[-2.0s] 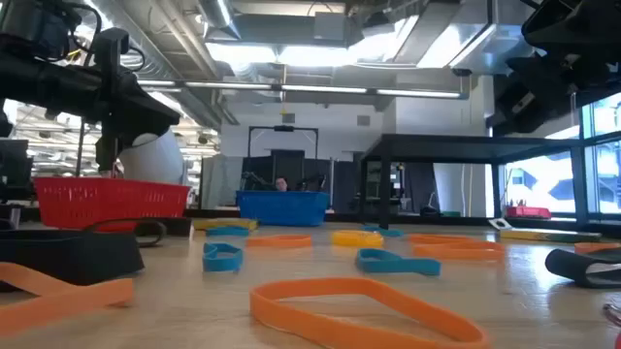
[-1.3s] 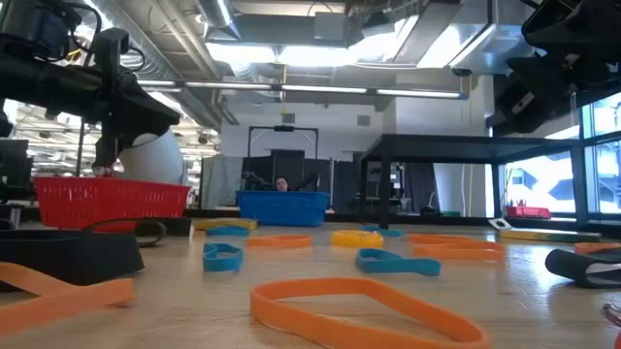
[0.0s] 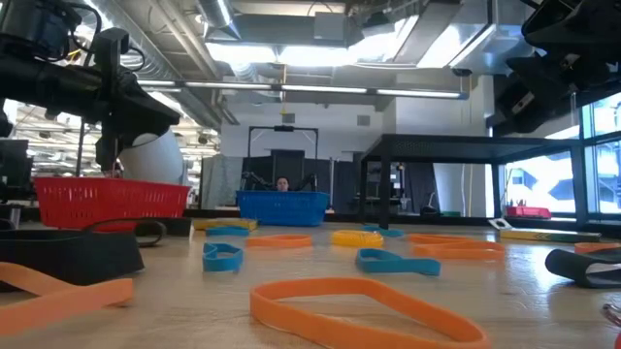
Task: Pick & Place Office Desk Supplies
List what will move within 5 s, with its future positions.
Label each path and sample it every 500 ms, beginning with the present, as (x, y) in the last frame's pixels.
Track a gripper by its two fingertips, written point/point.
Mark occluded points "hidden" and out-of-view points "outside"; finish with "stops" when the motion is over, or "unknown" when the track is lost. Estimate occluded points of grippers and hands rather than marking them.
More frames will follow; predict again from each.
robot's left gripper: (180, 122)/(180, 120) (180, 122)/(180, 120) (180, 122)/(180, 120) (180, 122)/(180, 120) (180, 122)/(180, 120) (180, 125)/(181, 123) (184, 94)/(185, 91) (212, 80)/(211, 62) (226, 130)/(220, 121) (228, 199)/(215, 197) (229, 238)/(218, 242)
robot's right gripper: (527, 41)/(508, 62) (523, 42)/(505, 63) (486, 16)/(473, 34) (464, 53)/(456, 68) (472, 96)/(469, 112) (485, 102)/(483, 115) (461, 106)/(467, 116) (458, 109)/(467, 120) stops

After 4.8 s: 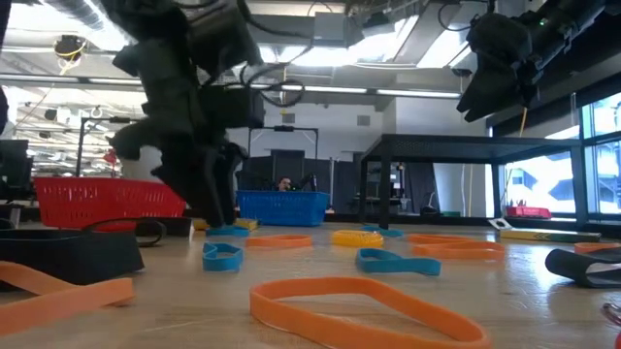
blue rubber band: (227, 231) (228, 231) (265, 177) (285, 148) (285, 180) hidden hidden hidden hidden hidden hidden
yellow crayon box: (225, 224) (225, 224) (225, 224) (225, 224) (225, 224) (225, 224) (225, 224) (225, 224) (225, 224) (225, 224) (234, 213)
robot's left gripper: (232, 225)/(220, 227) (223, 243)/(221, 244) (277, 164)/(277, 164) (308, 121)/(308, 121) (294, 184)/(294, 184) (290, 185)/(295, 185) (281, 148)/(281, 145) (248, 178)/(240, 178) (236, 222)/(229, 225) (237, 228)/(233, 230) (236, 218)/(236, 218)
robot's right gripper: (459, 111)/(465, 120) (458, 111)/(465, 120) (457, 111)/(465, 119) (448, 102)/(456, 112) stops

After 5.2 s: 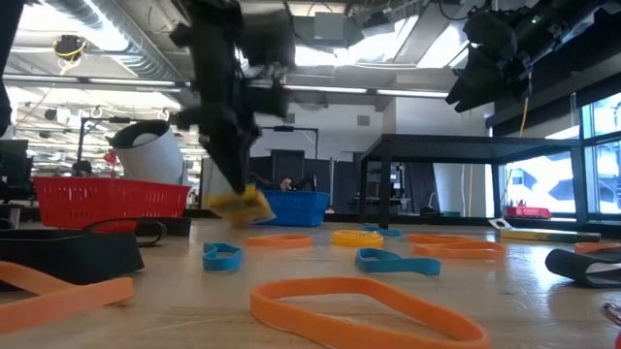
yellow crayon box: (241, 207) (257, 146) (193, 128) (152, 131) (142, 143) (139, 156) (136, 167) (134, 175) hidden hidden hidden
robot's left gripper: (242, 189)/(242, 189) (247, 107)/(247, 107) (189, 87)/(189, 87) (148, 96)/(148, 96) (149, 100)/(149, 100) (147, 118)/(147, 118) (151, 136)/(151, 136) (149, 142)/(146, 142) (130, 141)/(123, 139) (175, 136)/(167, 133) (173, 191)/(164, 192)

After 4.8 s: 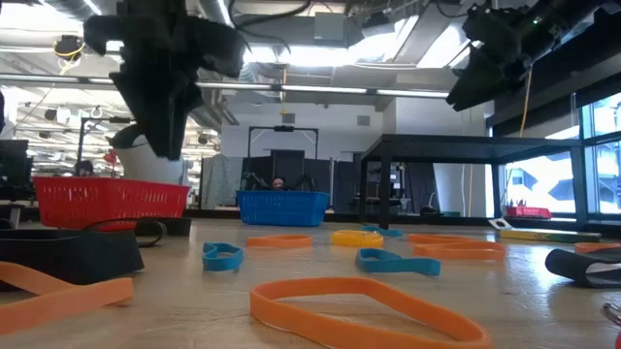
black rubber band: (164, 227) (164, 227) (179, 208) (249, 116) (290, 83) (283, 146) (277, 181) hidden hidden hidden hidden
robot's left gripper: (174, 163)/(165, 160) (171, 221)/(165, 228) (174, 224)/(174, 224) (278, 112)/(278, 111) (298, 57)/(298, 56) (290, 155)/(290, 155) (284, 181)/(286, 181) (282, 179)/(289, 180) (294, 114)/(299, 109) (196, 124)/(187, 109) (124, 206)/(108, 200)

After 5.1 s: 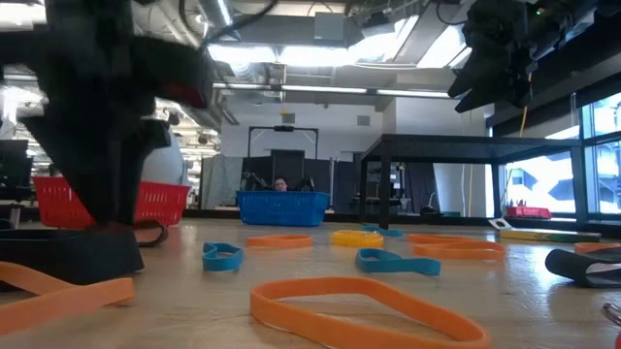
black rubber band: (126, 234) (133, 233) (168, 191) (272, 71) (307, 54) (296, 123) (287, 175) hidden hidden hidden hidden
robot's left gripper: (130, 223)/(116, 223) (136, 245)/(135, 246) (178, 186)/(178, 186) (295, 67)/(295, 66) (314, 43)/(315, 42) (298, 126)/(298, 126) (289, 178)/(290, 178) (279, 187)/(282, 187) (285, 175)/(295, 175) (306, 117)/(315, 112) (308, 48)/(316, 39)
robot's right gripper: (449, 96)/(456, 110) (449, 96)/(456, 110) (449, 96)/(456, 110) (442, 87)/(449, 103) (427, 65)/(433, 84) (410, 31)/(416, 54) (410, 34)/(416, 55) (410, 34)/(416, 54) (410, 31)/(416, 53) (536, 92)/(527, 120) (592, 151)/(556, 165)

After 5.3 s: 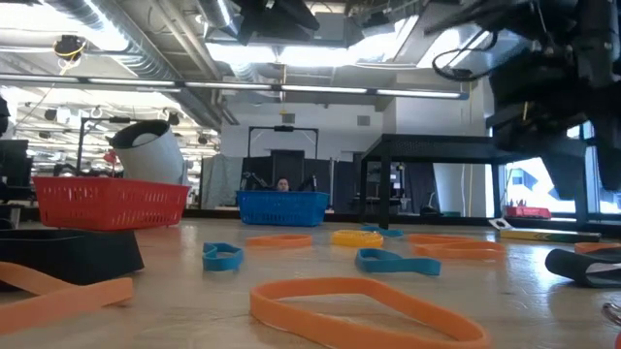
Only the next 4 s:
orange rubber band: (602, 249) (602, 249) (595, 248) (519, 172) (438, 90) (394, 38) (381, 14) (376, 4) (376, 25)
robot's left gripper: (309, 39)/(317, 29) (312, 31)/(320, 20) (309, 35)/(317, 25) (300, 43)/(309, 36) (306, 40)/(317, 27) (350, 26)/(362, 9) (375, 27)/(389, 9) (379, 25)/(380, 24) (378, 34)/(378, 34)
robot's right gripper: (613, 191)/(568, 200) outside/(595, 259) (605, 263)/(603, 263) (559, 170)/(559, 170) (427, 74)/(427, 75) (381, 13)/(381, 13) outside outside outside/(378, 6)

